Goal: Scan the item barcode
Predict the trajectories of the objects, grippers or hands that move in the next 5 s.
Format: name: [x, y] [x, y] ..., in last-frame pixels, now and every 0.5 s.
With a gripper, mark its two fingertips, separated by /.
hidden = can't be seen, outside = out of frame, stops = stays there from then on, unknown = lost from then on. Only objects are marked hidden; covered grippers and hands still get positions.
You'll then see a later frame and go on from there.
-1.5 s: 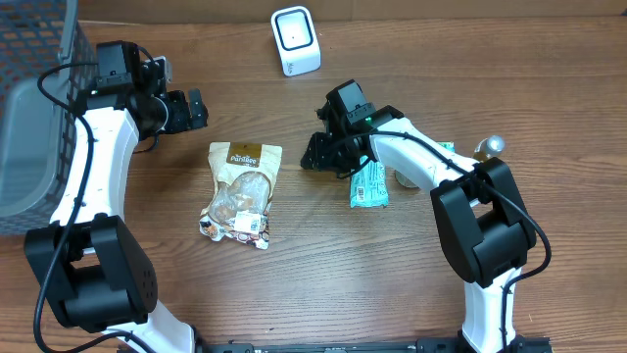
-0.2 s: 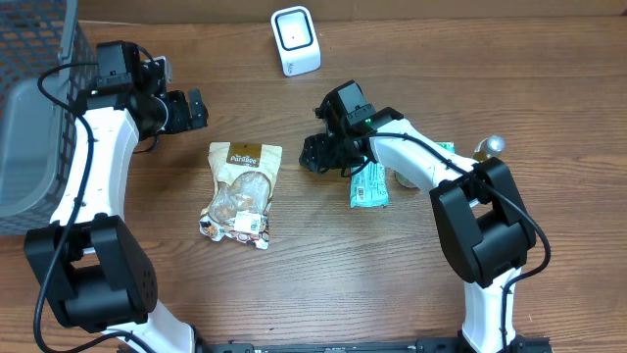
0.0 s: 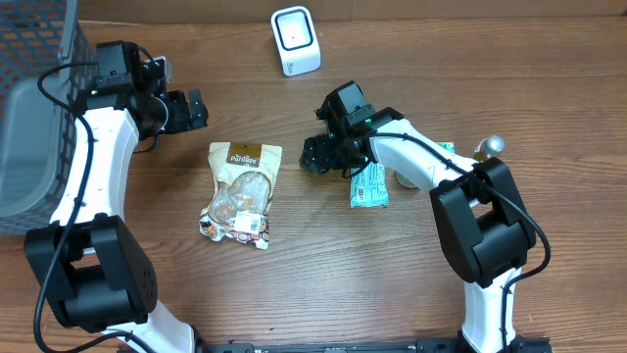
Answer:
beige and brown snack pouch: [241, 194] [241, 194] [241, 194] [241, 194] [241, 194] [241, 194] [241, 194] [254, 195] [274, 206] [277, 211] [277, 211]
robot's left gripper: [163, 124]/[206, 113] [163, 122]/[206, 112] [184, 141]/[197, 136] [221, 163]/[222, 163] [252, 172]/[252, 172] [203, 156]/[203, 156] [209, 170]/[210, 169] [231, 171]/[232, 170] [263, 177]/[264, 177] [259, 162]/[260, 162] [238, 189]/[240, 189]

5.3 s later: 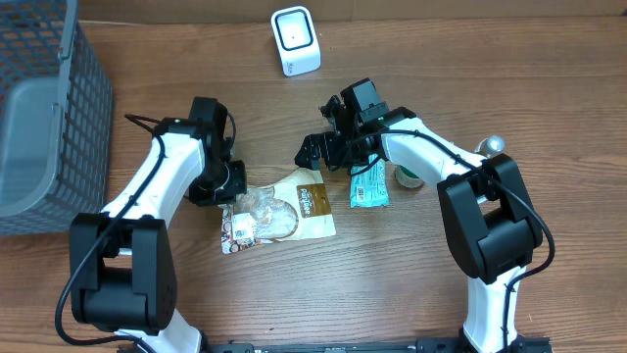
beige and brown snack pouch: [277, 211] [277, 211] [277, 211] [276, 213] [273, 216] [269, 220] [270, 218] [285, 208] [298, 204] stops
robot's left gripper: [233, 200]/[233, 200] [233, 203]/[233, 203] [233, 203]/[233, 203] [232, 204]/[234, 203] [232, 203]/[234, 203] [231, 203]/[235, 202] [234, 203]/[234, 202] [223, 152]/[230, 150] [152, 166]/[197, 147] stops
robot's right gripper: [299, 162]/[332, 159] [299, 163]/[333, 160] [301, 176]/[335, 174] [288, 200]/[314, 200] [277, 211]/[297, 212] [274, 216]/[286, 216] [275, 217]/[284, 217] [299, 202]/[303, 203] [310, 203]/[313, 203] stops

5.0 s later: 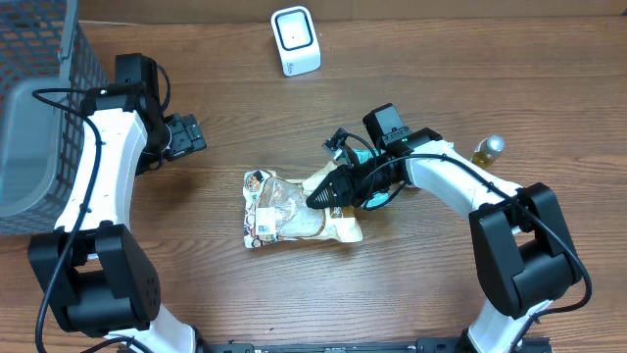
beige and brown snack pouch: [302, 206] [304, 205] [318, 200] [332, 188] [310, 98] [295, 33] [308, 9] [316, 14] [313, 25] [302, 35] [302, 29]
robot's right gripper: [311, 204]/[315, 203] [313, 203]/[316, 203] [329, 196]/[334, 194] [339, 189]/[345, 187] [320, 97]/[327, 93] [315, 31]/[321, 25] [315, 16]/[322, 10] [317, 15]/[323, 10] [312, 35]/[317, 28] [306, 47]/[310, 41] [312, 41]/[319, 35]

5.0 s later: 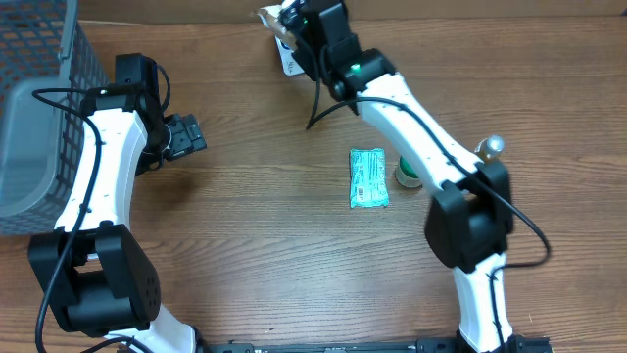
beige and brown snack pouch: [302, 29] [303, 98] [304, 166] [304, 181] stops
robot's right gripper: [312, 41]/[319, 35] [329, 151]/[337, 148] [311, 158]/[347, 141] [323, 142]/[365, 132] [324, 142]/[366, 132] [324, 142]/[366, 132] [324, 142]/[366, 132] [323, 140]/[366, 130] [342, 91]/[396, 77] [441, 92]/[508, 88] [474, 179]/[534, 181]

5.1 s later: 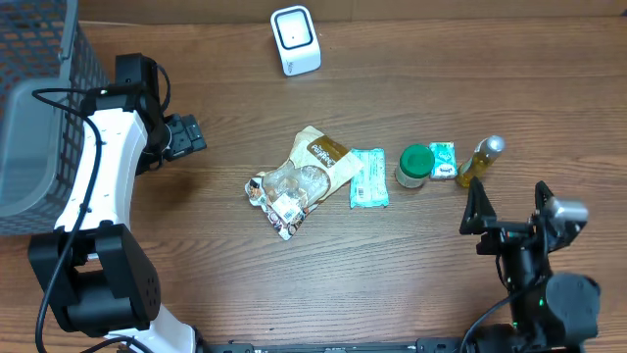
robot's left gripper: [150, 166]/[195, 147] [150, 166]/[195, 147] [150, 166]/[195, 147] [150, 166]/[195, 147] [150, 166]/[195, 147] [150, 166]/[195, 147] [150, 166]/[195, 147] [143, 159]/[189, 138] [95, 149]/[154, 122] [100, 193]/[160, 165] [130, 209]/[181, 186]
robot's right gripper: [475, 181]/[535, 183] [472, 191]/[533, 181] [443, 200]/[493, 195] stops

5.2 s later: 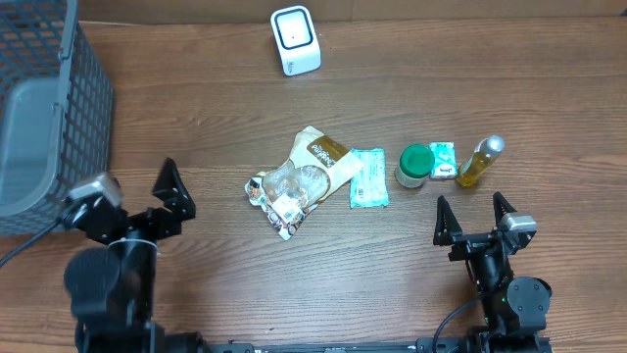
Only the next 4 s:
robot's left gripper: [116, 179]/[168, 160] [100, 187]/[157, 180] [125, 200]/[174, 189] [146, 213]/[196, 202] stops

